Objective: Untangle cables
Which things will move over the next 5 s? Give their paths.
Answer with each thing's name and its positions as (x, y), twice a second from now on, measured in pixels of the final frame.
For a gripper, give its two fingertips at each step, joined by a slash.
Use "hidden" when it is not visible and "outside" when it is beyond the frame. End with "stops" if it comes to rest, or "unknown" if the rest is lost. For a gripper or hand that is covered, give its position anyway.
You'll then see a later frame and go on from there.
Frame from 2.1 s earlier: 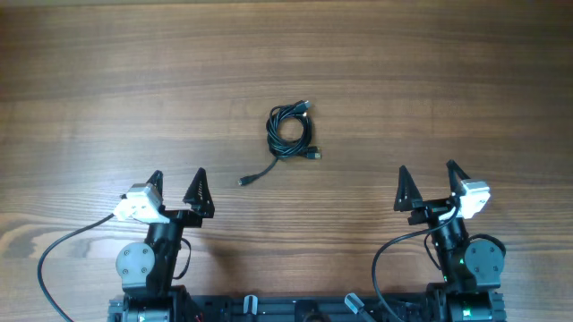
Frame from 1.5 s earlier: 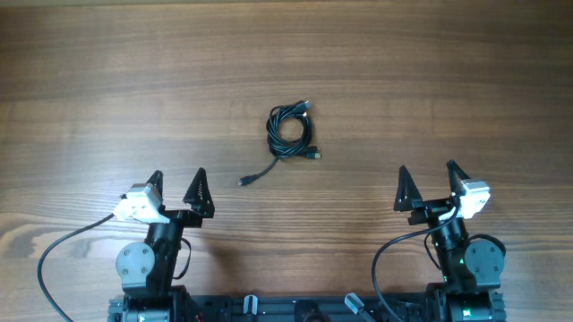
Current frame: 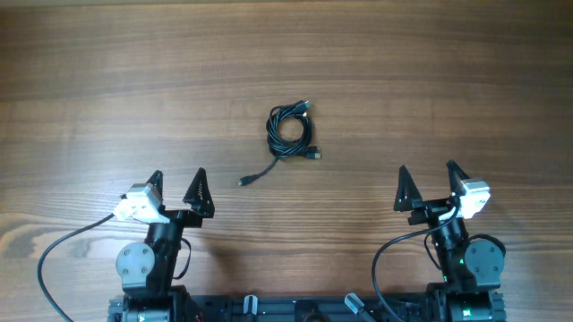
robot's left gripper: (161, 172)/(201, 169) (161, 172)/(201, 169) (162, 171)/(202, 170) (168, 170)/(208, 172) (168, 166)/(209, 169) (169, 155)/(211, 157) (163, 142)/(206, 141) (169, 132)/(213, 127) (194, 121)/(238, 116) (207, 122)/(241, 110) (236, 124)/(261, 112)
robot's right gripper: (404, 168)/(448, 162) (404, 168)/(448, 162) (393, 173)/(437, 161) (388, 177)/(432, 162) (388, 177)/(431, 162) (388, 178)/(432, 160) (394, 167)/(441, 148) (403, 128)/(452, 113) (386, 108)/(429, 102) (377, 107)/(415, 102) (377, 108)/(415, 105)

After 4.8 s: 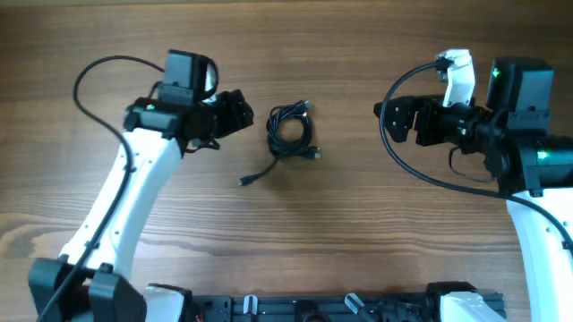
tangled black cable bundle: (289, 134) (289, 134) (289, 134) (284, 132) (286, 111) (295, 106) (287, 101) (285, 102) (285, 104) (281, 109) (272, 116)
robot's left gripper: (221, 126)/(251, 113) (251, 128)/(271, 117) (262, 134)/(275, 127) (266, 138)/(267, 138) (267, 118)/(269, 118) (273, 99)/(274, 99) (269, 102)/(270, 101) (261, 104)/(262, 103) (260, 104)/(261, 103) (266, 100)/(267, 99) (219, 93)/(219, 92)
robot's right gripper: (377, 108)/(415, 104) (377, 108)/(415, 106) (377, 111)/(415, 109) (377, 111)/(415, 109) (377, 111)/(415, 109) (375, 105)/(412, 104) (342, 107)/(368, 110) (292, 115)/(312, 122) (288, 115)/(300, 121) (304, 118)/(306, 119) (297, 124)/(299, 124)

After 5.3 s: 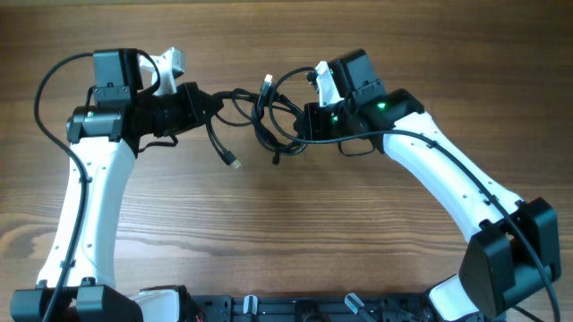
tangled black cable bundle: (266, 121) (292, 134) (311, 136) (321, 141) (324, 145) (325, 145) (326, 145) (325, 139) (322, 129) (305, 114) (297, 125)
robot's left gripper: (218, 105)/(219, 105) (251, 132)/(252, 132) (227, 128)/(246, 125) (221, 109)/(246, 105) (243, 117)/(265, 115) (288, 129)/(309, 130) (289, 140)/(309, 132) (301, 135)/(308, 132) (299, 117)/(300, 117) (273, 105)/(274, 105) (261, 129)/(261, 128)
robot's right gripper: (299, 126)/(301, 126) (328, 136)/(330, 136) (342, 129)/(345, 129) (329, 130)/(358, 130) (351, 114)/(379, 119) (385, 109)/(416, 118) (387, 111)/(419, 121) (387, 111)/(419, 121) (384, 111)/(416, 121) (330, 110)/(355, 109) (308, 119)/(337, 126)

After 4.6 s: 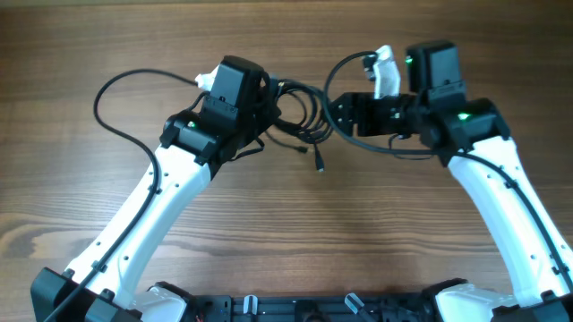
tangled black cable bundle: (300, 115) (296, 127) (298, 129) (299, 125) (297, 120) (296, 114) (295, 109) (296, 107) (298, 107) (302, 106) (307, 103)
robot's left gripper: (265, 110)/(266, 109) (263, 136)/(263, 136) (263, 140)/(263, 139) (271, 142)/(271, 142) (275, 141)/(275, 141) (280, 141)/(280, 141) (265, 131)/(265, 131) (267, 128)/(267, 128) (265, 128)/(265, 127) (273, 129)/(273, 128) (279, 127)/(279, 126)
robot's right gripper: (321, 114)/(346, 114) (309, 119)/(338, 126) (305, 115)/(334, 121) (294, 119)/(322, 120) (281, 129)/(307, 127) (283, 121)/(293, 120) (278, 127)/(296, 126) (269, 123)/(284, 121) (269, 123)/(283, 121) (282, 123)/(292, 118) (276, 112)/(279, 109)

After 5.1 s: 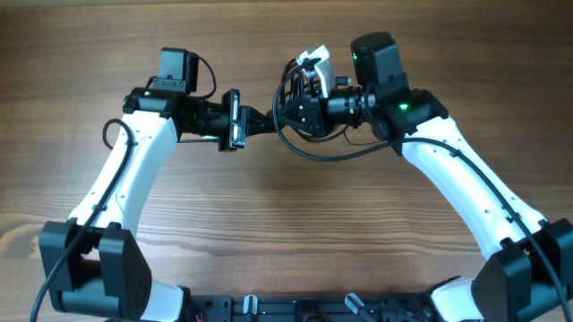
tangled black cable bundle: (308, 102) (302, 110) (295, 118) (310, 124) (318, 123) (315, 120) (312, 119) (312, 119) (319, 120) (302, 127) (299, 129)
robot's left gripper: (279, 128)/(279, 127) (271, 131)/(271, 131) (269, 131)/(269, 130) (238, 124)/(238, 124) (238, 125)/(239, 125) (236, 122)/(236, 122) (236, 122)/(236, 122) (236, 123)/(236, 123) (228, 115)/(237, 112) (217, 104)/(234, 101) (265, 119)/(278, 117)
robot's right gripper: (278, 115)/(280, 113) (288, 131)/(290, 131) (296, 143)/(299, 142) (340, 147)/(343, 147) (352, 142)/(355, 142) (333, 136)/(336, 136) (332, 136)/(334, 136) (332, 136)/(334, 136) (325, 137)/(328, 137) (306, 144)/(308, 143) (306, 143)/(308, 142)

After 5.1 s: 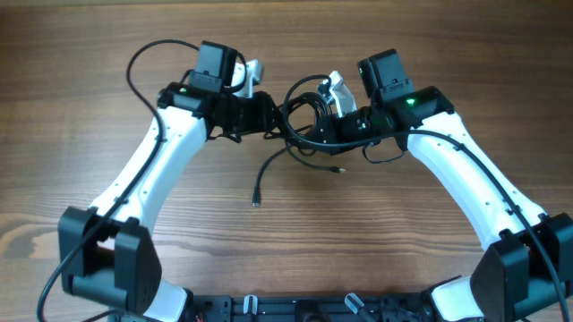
tangled black cable bundle: (299, 129) (305, 131) (304, 148) (297, 148) (292, 135) (291, 134) (295, 138) (295, 138) (296, 138) (326, 136) (379, 121)
robot's left gripper: (272, 122)/(284, 120) (281, 121)/(281, 121) (278, 123)/(278, 123) (273, 109)/(273, 109) (270, 98)/(270, 98) (267, 96)/(267, 96) (228, 110)/(228, 110) (219, 118)/(220, 117) (210, 121)/(221, 116) (179, 111)/(221, 96) (176, 110)/(218, 95)
robot's right gripper: (306, 143)/(308, 142) (315, 141)/(321, 141) (316, 136)/(338, 139) (307, 121)/(322, 118) (307, 112)/(315, 111) (307, 130)/(308, 130) (324, 131)/(326, 132) (324, 129)/(326, 130) (320, 131)/(322, 131) (343, 125)/(344, 125) (384, 108)/(386, 108)

